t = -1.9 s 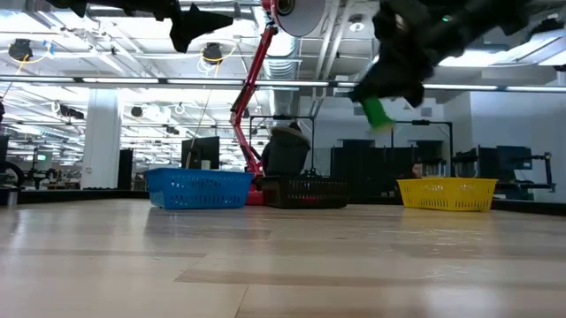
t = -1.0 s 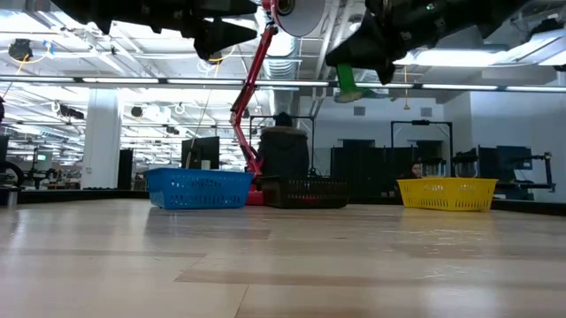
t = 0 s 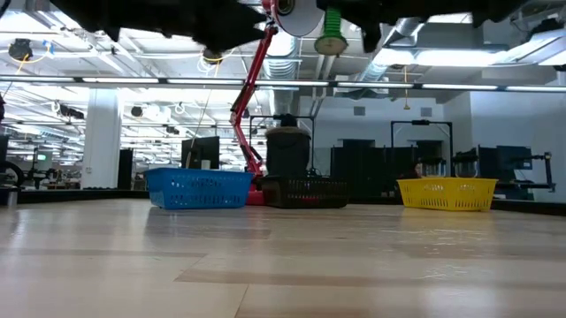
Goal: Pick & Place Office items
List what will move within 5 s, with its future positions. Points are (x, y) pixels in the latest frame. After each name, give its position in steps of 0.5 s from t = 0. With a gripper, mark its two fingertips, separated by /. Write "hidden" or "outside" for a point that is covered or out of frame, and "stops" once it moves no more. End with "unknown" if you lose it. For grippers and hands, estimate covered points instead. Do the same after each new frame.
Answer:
green-handled brush: (332, 32) (329, 45) (332, 49) (340, 51) (345, 40) (349, 30) (336, 37) (321, 39) (323, 59) (312, 75) (290, 104)
robot's left gripper: (266, 36)/(266, 23) (311, 36)/(319, 25) (324, 29)/(331, 20) (325, 41)/(330, 35) (325, 38)/(330, 33) (323, 42)/(328, 38) (326, 35)/(329, 30) (325, 38)/(329, 33) (326, 39)/(326, 39) (320, 57)/(320, 57) (300, 91)/(300, 92)
robot's right gripper: (318, 2)/(318, 4) (315, 17)/(315, 18) (315, 13)/(315, 14) (323, 25)/(322, 26) (322, 15)/(322, 16) outside (315, 3)/(315, 5) outside/(307, 1) (305, 30)/(304, 33) (297, 76)/(297, 83) (312, 82)/(312, 94)

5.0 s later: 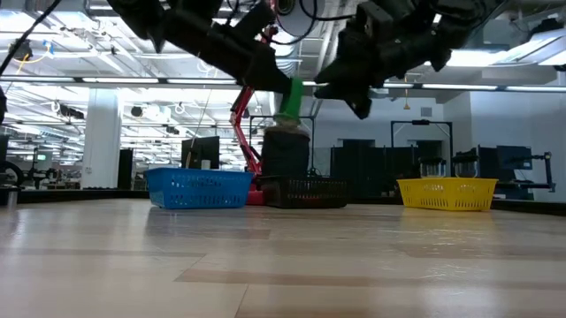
green-handled brush: (290, 104) (219, 138) (221, 149) (221, 170) hidden hidden hidden hidden hidden hidden hidden
robot's left gripper: (300, 91)/(300, 92) (229, 120)/(230, 120) (232, 135)/(233, 134) (229, 169)/(230, 169) (219, 149)/(226, 151) (226, 163)/(231, 165) (231, 154)/(231, 154) (206, 77)/(206, 77) (157, 47)/(157, 47) (156, 49)/(155, 49) (161, 62)/(161, 62)
robot's right gripper: (312, 82)/(312, 94) (336, 110)/(337, 121) (335, 109)/(336, 121) (336, 110)/(337, 122) (338, 112)/(339, 123) (337, 112)/(338, 123) (338, 111)/(338, 122) (371, 43)/(368, 52) (400, 61)/(398, 67) (427, 89)/(425, 94) (428, 93)/(430, 98)

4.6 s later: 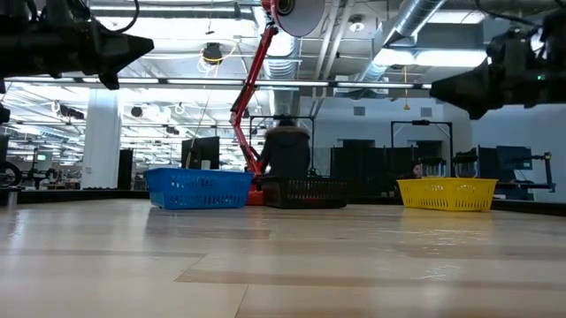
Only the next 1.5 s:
robot's left gripper: (155, 47)/(155, 47) (163, 68)/(163, 68) (164, 67)/(164, 67) (158, 50)/(158, 50)
robot's right gripper: (430, 89)/(428, 95) (428, 97)/(430, 102) (428, 103)/(429, 106) (428, 102)/(428, 105)

